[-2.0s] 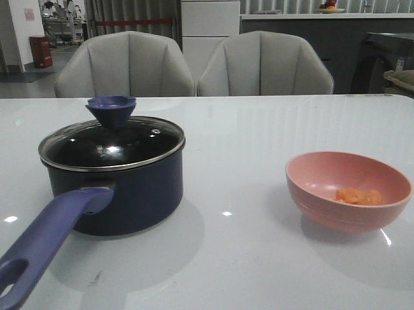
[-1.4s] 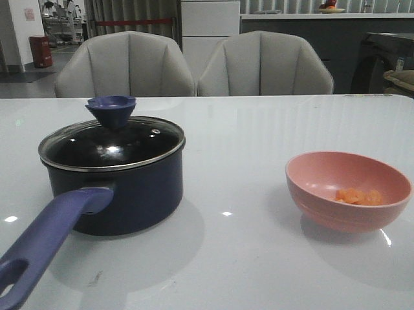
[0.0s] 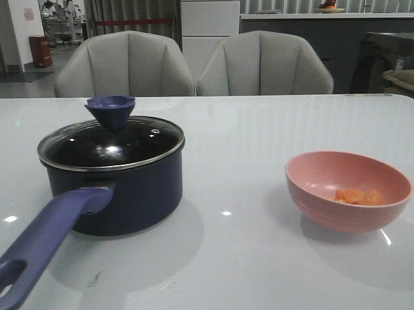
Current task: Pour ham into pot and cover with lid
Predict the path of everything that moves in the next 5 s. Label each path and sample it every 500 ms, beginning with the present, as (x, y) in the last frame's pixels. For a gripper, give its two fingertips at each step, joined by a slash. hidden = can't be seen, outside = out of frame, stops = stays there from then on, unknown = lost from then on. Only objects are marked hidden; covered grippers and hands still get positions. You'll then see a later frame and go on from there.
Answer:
glass lid with blue knob: (112, 138) (112, 138) (112, 138) (112, 138) (112, 138) (114, 138) (115, 138) (124, 124) (117, 116) (82, 94) hidden
robot's left gripper: outside outside outside/(46, 24) (91, 73)/(143, 62) (106, 98)/(158, 89) (107, 111)/(153, 104) (119, 108)/(153, 102) (129, 92)/(161, 85) (124, 81)/(156, 75) outside/(32, 63) outside

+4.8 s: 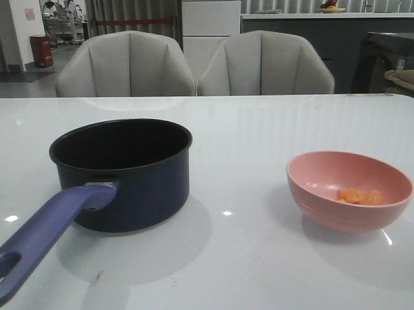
glass lid with blue knob: hidden (3, 186) (6, 195) stops
pink bowl: (349, 191) (349, 191) (349, 191) (349, 191) (349, 191) (349, 191) (349, 191) (349, 191) (349, 191) (349, 191) (329, 173)
orange ham slices: (358, 199) (358, 199) (358, 199) (358, 199) (358, 199) (358, 199) (358, 199) (358, 199) (358, 199) (358, 199) (338, 184)
robot's right gripper: outside outside outside outside outside outside outside outside outside (397, 141)/outside (379, 190)/(409, 192)

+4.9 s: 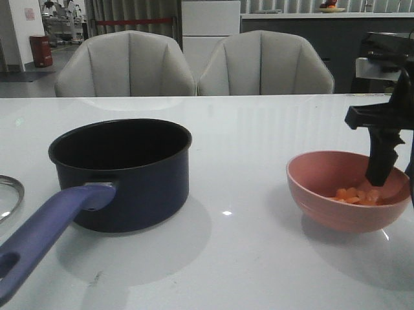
pink bowl: (349, 191) (274, 124) (199, 58) (129, 32) (105, 12) (97, 23) (127, 33) (220, 56) (289, 109) (326, 179) (331, 190)
orange ham slices: (358, 199) (281, 142) (204, 86) (136, 64) (120, 47) hidden hidden hidden hidden hidden hidden
robot's right gripper: (381, 180)/outside (350, 147)/(362, 149) (228, 49)/(240, 48) (166, 13)/(179, 10) outside outside (175, 16)/(188, 13) (251, 41)/(263, 40) (344, 96)/(356, 97) (360, 174)/(374, 174) (354, 138)/(383, 138)

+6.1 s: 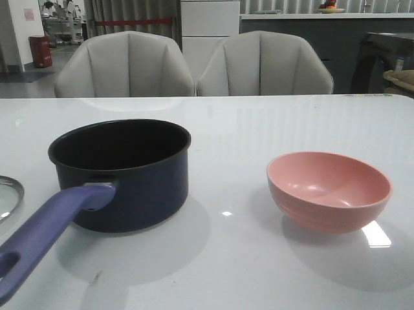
glass lid with blue knob: (6, 198) (6, 198) (6, 198) (6, 198) (6, 198) (6, 198) (7, 198) (7, 197) (9, 195) (10, 146) (54, 92)
robot's left gripper: outside outside outside outside outside outside outside outside outside outside (31, 55)/(62, 49)

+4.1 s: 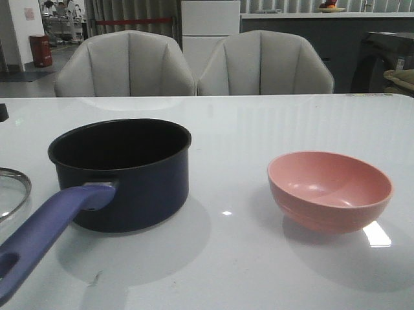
glass lid with blue knob: (9, 193) (11, 138) (61, 84) (99, 99) (109, 116) (108, 132) (101, 138) stops
dark blue saucepan: (109, 185) (109, 185) (109, 185) (109, 185) (107, 186) (105, 188) (101, 189) stops
robot's left gripper: outside outside (50, 51)/(80, 45) (103, 62)/(133, 58) (114, 86)/(143, 82) (111, 98)/(140, 94) (106, 100)/(146, 95) (52, 29)/(93, 22) outside outside outside

